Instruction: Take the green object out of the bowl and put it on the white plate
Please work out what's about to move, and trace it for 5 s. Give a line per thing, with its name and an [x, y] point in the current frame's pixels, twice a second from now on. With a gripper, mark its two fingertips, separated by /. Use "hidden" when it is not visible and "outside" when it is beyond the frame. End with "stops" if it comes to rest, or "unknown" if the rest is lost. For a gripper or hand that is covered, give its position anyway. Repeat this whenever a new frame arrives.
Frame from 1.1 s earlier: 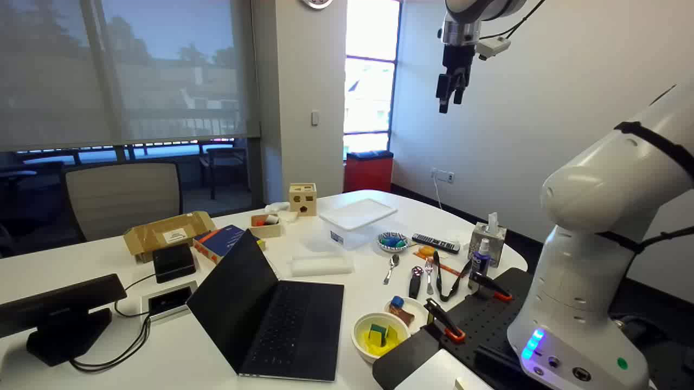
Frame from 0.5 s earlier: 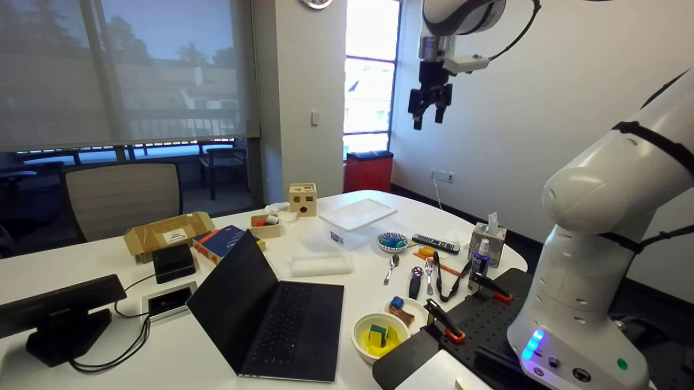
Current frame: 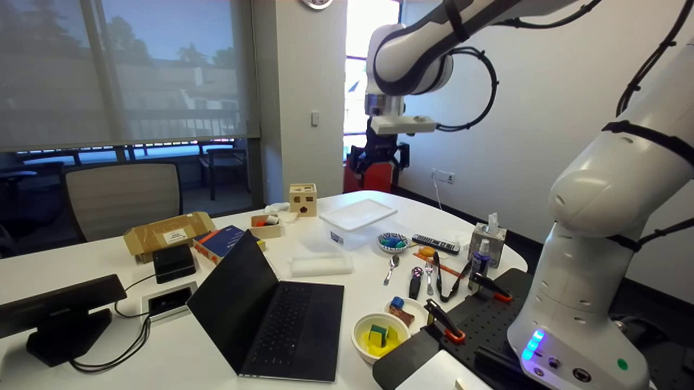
gripper: [393, 181]/[363, 184] [379, 247]/[347, 244] [372, 289]/[339, 282] [386, 318]/[353, 308] [396, 318]/[364, 310] [388, 321]/[357, 313] [388, 330]/[357, 322] [389, 331]/[359, 323] [389, 332]/[363, 325] [384, 335]/[369, 330] [382, 330]/[366, 326]

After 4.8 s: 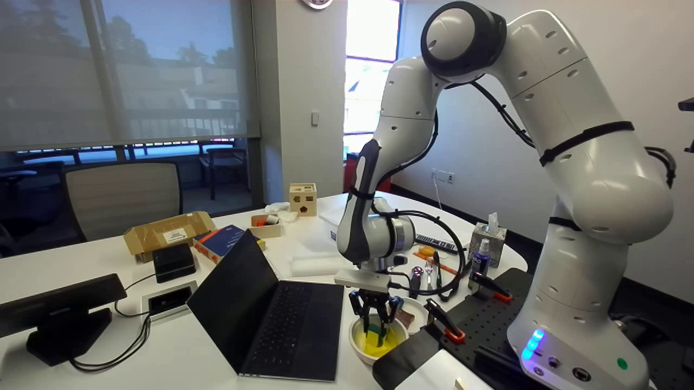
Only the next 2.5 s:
green block: [374, 334] [382, 310] [407, 282] [410, 287] [408, 297] [409, 304]
gripper: [383, 334]/[368, 330] [389, 312]/[374, 309] [417, 279]/[403, 278] [418, 286]/[403, 284] [417, 297]/[403, 296] [419, 303]/[400, 301]

